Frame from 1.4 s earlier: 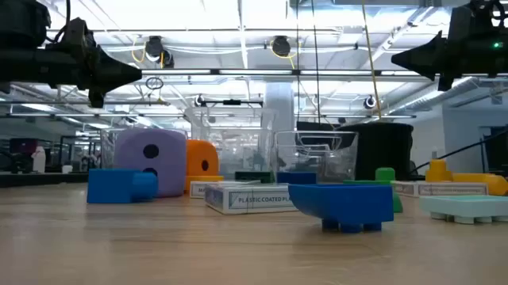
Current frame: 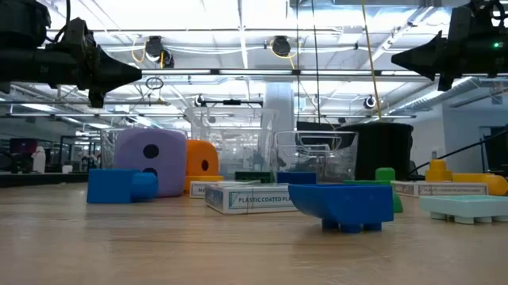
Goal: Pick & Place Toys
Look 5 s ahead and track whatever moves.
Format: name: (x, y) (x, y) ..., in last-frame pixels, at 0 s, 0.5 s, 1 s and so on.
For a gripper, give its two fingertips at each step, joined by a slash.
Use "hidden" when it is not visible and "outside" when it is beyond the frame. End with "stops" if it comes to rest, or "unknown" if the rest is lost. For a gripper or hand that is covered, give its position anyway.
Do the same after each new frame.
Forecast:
robot's left gripper: (145, 77)/(145, 74) (145, 77)/(145, 74) (145, 77)/(145, 74) (145, 68)/(144, 65) (126, 9)/(124, 4) outside outside outside outside outside outside
robot's right gripper: (389, 75)/(389, 76) (390, 69)/(390, 69) (372, 16)/(372, 16) (296, 19)/(297, 19) (280, 31)/(281, 32) outside outside outside/(335, 2) (353, 35)/(355, 41) (379, 81)/(388, 82) (421, 106)/(435, 104)

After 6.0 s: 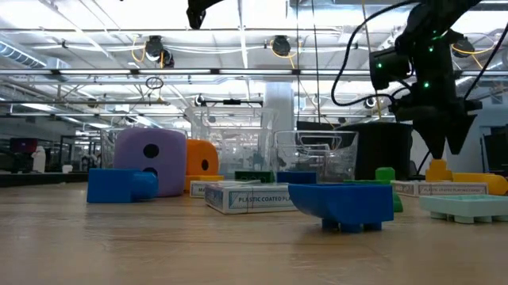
small yellow toy block: (438, 173) (438, 173) (437, 173) (436, 173) (433, 165) (392, 119) (333, 58) (293, 23) (261, 3) (248, 4) (248, 3)
robot's left gripper: outside outside outside outside outside outside outside outside outside outside (249, 1)/outside
robot's right gripper: (444, 158)/(461, 152) (440, 166)/(459, 161) (436, 168)/(450, 165) (438, 167)/(446, 166) (436, 155)/(445, 156) (391, 118)/(400, 122) (331, 20)/(332, 31) outside/(299, 3) outside/(264, 5) outside outside/(264, 3)

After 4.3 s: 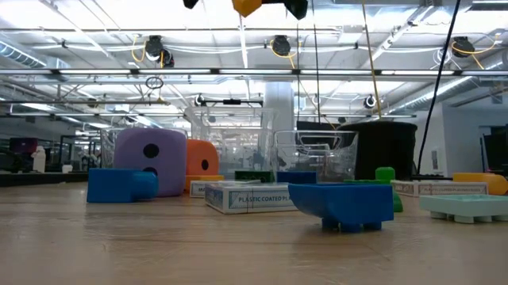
robot's left gripper: outside outside (248, 7)/outside (248, 10)/outside (248, 8)/outside (248, 3)/outside outside outside outside outside outside
robot's right gripper: outside outside/(263, 1) outside/(264, 3) outside outside outside outside outside outside outside outside

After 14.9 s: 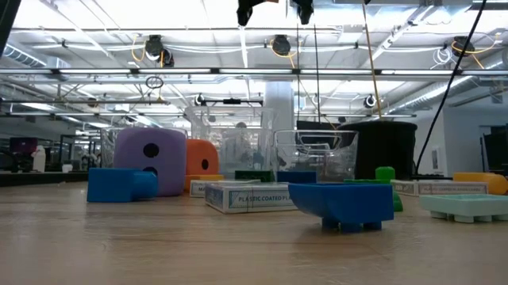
small yellow toy block: (272, 0) (272, 0) (272, 1) (269, 8) (231, 47) (223, 85) (224, 121) (225, 157) (225, 165) (226, 174) (226, 176)
robot's right gripper: outside outside outside outside/(271, 7) (225, 41)/(227, 48) (217, 97)/(221, 101) (217, 132)/(220, 134) (221, 147)/(225, 148) (219, 145)/(223, 146) (219, 131)/(227, 133) (228, 79)/(237, 85)

